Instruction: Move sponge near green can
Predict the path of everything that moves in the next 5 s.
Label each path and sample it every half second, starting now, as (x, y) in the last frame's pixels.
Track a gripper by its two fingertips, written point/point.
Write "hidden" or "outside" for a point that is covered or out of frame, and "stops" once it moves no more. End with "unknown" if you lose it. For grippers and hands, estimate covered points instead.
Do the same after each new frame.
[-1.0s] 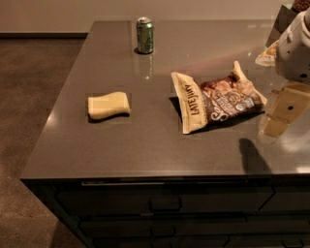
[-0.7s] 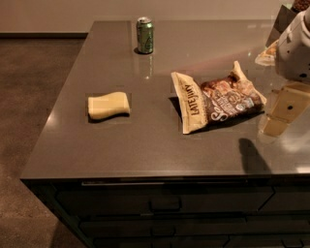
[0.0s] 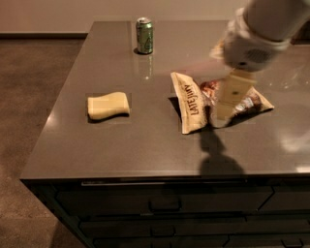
yellow sponge: (108, 106) (108, 106) (108, 106) (108, 106) (108, 106) (108, 106) (105, 108) (102, 100) (108, 85) (108, 85) (115, 76)
robot gripper: (218, 124)/(212, 54) (186, 124)/(182, 61) (153, 127)/(150, 70) (132, 129)/(132, 76) (123, 130)/(124, 80) (124, 128)/(124, 87) (123, 119)/(123, 97) (120, 108)/(121, 90) (124, 92)/(126, 77) (124, 92)/(127, 77) (130, 85)/(134, 70)

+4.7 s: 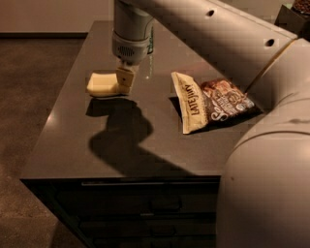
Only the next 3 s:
yellow sponge: (108, 85) (118, 72) (127, 60) (131, 52) (136, 51) (140, 53) (145, 55)
robot gripper: (124, 93)/(127, 77) (132, 81)/(137, 66) (140, 69)/(146, 55) (143, 62)/(150, 50) (147, 61)/(155, 50) (151, 63)/(159, 52) (154, 65)/(163, 54)

